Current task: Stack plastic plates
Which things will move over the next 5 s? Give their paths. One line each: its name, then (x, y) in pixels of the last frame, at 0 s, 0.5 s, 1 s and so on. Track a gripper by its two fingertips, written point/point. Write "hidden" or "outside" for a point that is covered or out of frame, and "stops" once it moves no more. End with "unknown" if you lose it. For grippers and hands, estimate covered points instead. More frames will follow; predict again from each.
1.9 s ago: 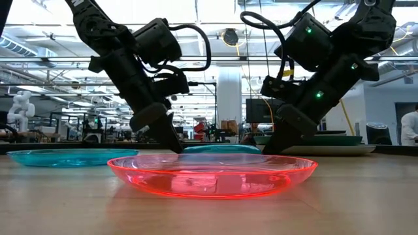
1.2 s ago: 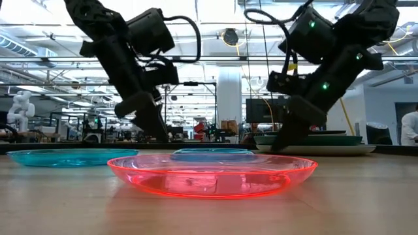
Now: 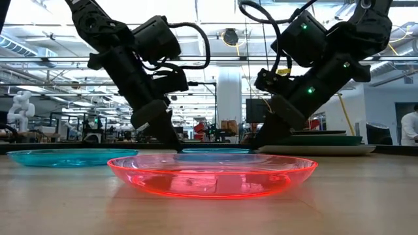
small translucent teal plate: (216, 155) (219, 155) (208, 151) (180, 142) (152, 133) (122, 133) (91, 138) (59, 144) (61, 148) (83, 151) (92, 153)
robot's left gripper: (180, 148)/(180, 150) (175, 148)/(175, 150) (180, 156)/(179, 158) (201, 135)/(202, 135) (207, 92)/(209, 91) (204, 75)/(205, 74) (128, 106)/(127, 106) (77, 141)/(77, 142) (96, 151)/(96, 151) (194, 95)/(194, 95) (176, 6)/(176, 6)
robot's right gripper: (250, 149)/(250, 149) (264, 136)/(264, 136) (266, 160)/(266, 160) (260, 157)/(260, 157) (253, 151)/(253, 151) (247, 145)/(247, 145) (250, 148)/(250, 148) (251, 149)/(251, 149) (251, 149)/(251, 149) (249, 142)/(249, 142) (204, 95)/(204, 95)

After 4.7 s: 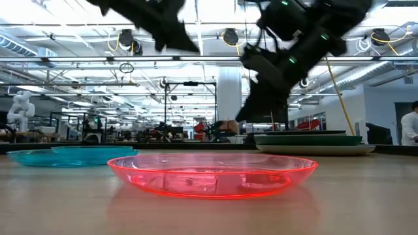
small translucent teal plate: (92, 153) (92, 153) (92, 153) (92, 153) (95, 153) (99, 150) (104, 147) (161, 111) (259, 86) (290, 108) (297, 125)
robot's left gripper: (201, 49)/(201, 49) outside outside (124, 6)/(124, 6) (124, 7)/(124, 7) (124, 6)/(124, 5) (124, 6)/(124, 6) (124, 6)/(124, 6) (125, 5)/(125, 4) stops
robot's right gripper: (237, 122)/(237, 122) (178, 87)/(178, 87) (144, 102)/(144, 102) (129, 134)/(131, 134) (128, 148)/(137, 150) (127, 146)/(131, 148) (134, 143)/(134, 143) (175, 98)/(175, 98) (263, 66)/(263, 66) (310, 100)/(310, 100) (317, 115)/(320, 115)

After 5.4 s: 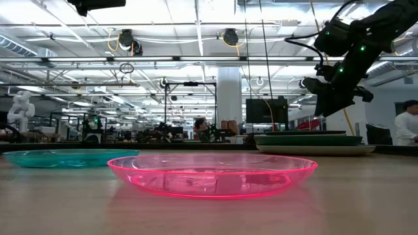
translucent pink plate: (212, 174) (212, 174) (212, 174) (212, 174) (212, 174) (213, 174) (214, 174) (223, 169) (244, 156) (263, 139) (272, 112)
robot's left gripper: (126, 2)/(126, 1) (138, 21)/(138, 20) (146, 45)/(146, 44) (148, 35)/(148, 34) stops
robot's right gripper: (316, 115)/(323, 115) (294, 92)/(299, 95) (264, 67)/(267, 73) (238, 58)/(238, 64) (208, 81)/(209, 86) (193, 136)/(193, 137) (204, 143)/(203, 144) (195, 166)/(195, 165) (200, 166)/(200, 166) (247, 113)/(247, 113) (274, 96)/(274, 96)

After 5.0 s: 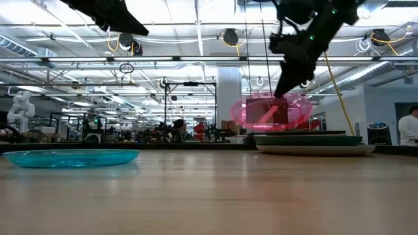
translucent teal plate: (71, 158) (71, 158) (71, 158) (71, 158) (71, 158) (71, 158) (71, 158) (71, 158) (71, 158) (74, 148) (77, 139)
translucent pink plate: (272, 112) (285, 113) hidden hidden hidden hidden hidden hidden hidden hidden hidden
robot's right gripper: (274, 96)/(274, 96) (299, 100)/(299, 100) (309, 107)/(311, 107) (303, 105)/(310, 107) (254, 80)/(260, 85) (201, 89)/(207, 95) (162, 116)/(170, 119) (118, 133)/(126, 135) (117, 143)/(125, 144) (118, 144)/(126, 145) (118, 149)/(127, 149)

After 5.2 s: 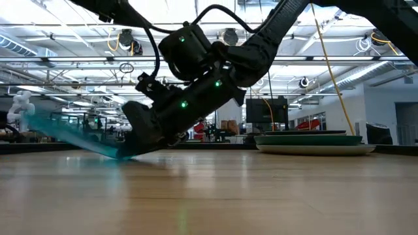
translucent teal plate: (78, 135) (78, 146) (78, 157) (103, 146) (204, 120) (259, 118) (292, 116) hidden hidden hidden hidden
robot's left gripper: (151, 25)/(151, 25) (151, 25)/(151, 25) (151, 25)/(151, 25) (151, 25)/(151, 25) (149, 17)/(149, 17) (148, 15)/(148, 15) (148, 15)/(148, 15) (148, 15)/(148, 15) (148, 15)/(148, 15) (148, 15)/(149, 15) (143, 48)/(143, 47)
robot's right gripper: (117, 155)/(126, 155) (115, 152)/(123, 152) (119, 151)/(119, 151) (132, 130)/(132, 130) (216, 102)/(216, 102) (294, 96)/(294, 96) (320, 111)/(322, 112) (311, 110)/(318, 113) (301, 106)/(305, 109) (277, 65)/(278, 66) (289, 34)/(289, 36)

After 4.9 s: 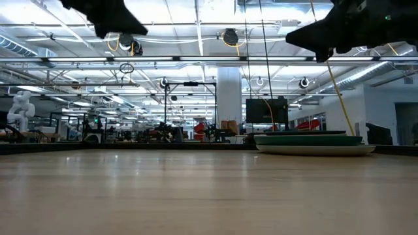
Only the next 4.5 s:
robot's left gripper: (147, 32)/(148, 32) (71, 98)/(71, 97) outside outside outside outside outside outside outside (15, 128)/(13, 127)
robot's right gripper: (288, 35)/(287, 37) (292, 35)/(291, 36) (292, 37)/(291, 39) (293, 41)/(292, 43) (293, 43)/(292, 44) (293, 43)/(292, 44) (293, 43)/(292, 44) (293, 42)/(292, 43) (293, 42)/(292, 43) (290, 39)/(290, 41)

